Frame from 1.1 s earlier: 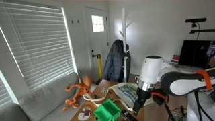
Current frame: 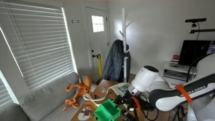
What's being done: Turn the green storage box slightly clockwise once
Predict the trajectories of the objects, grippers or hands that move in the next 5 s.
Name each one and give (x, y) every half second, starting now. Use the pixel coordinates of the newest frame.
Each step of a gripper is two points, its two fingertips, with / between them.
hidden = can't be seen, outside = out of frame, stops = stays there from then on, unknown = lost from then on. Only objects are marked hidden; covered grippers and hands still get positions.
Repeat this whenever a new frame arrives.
green storage box: (107, 112) (107, 112) (107, 112) (106, 110) (105, 103) (112, 101) (109, 107) (106, 109) (103, 109) (99, 114) (98, 114)
gripper: (127, 109)/(116, 107) (125, 114)/(114, 108) (122, 118)/(117, 115) (117, 111)/(117, 111) (115, 100)/(115, 100) (122, 96)/(122, 95) (116, 101)/(116, 101) (115, 102)/(114, 102) (109, 100)/(108, 100) (105, 106)/(104, 106) (106, 101)/(101, 102)

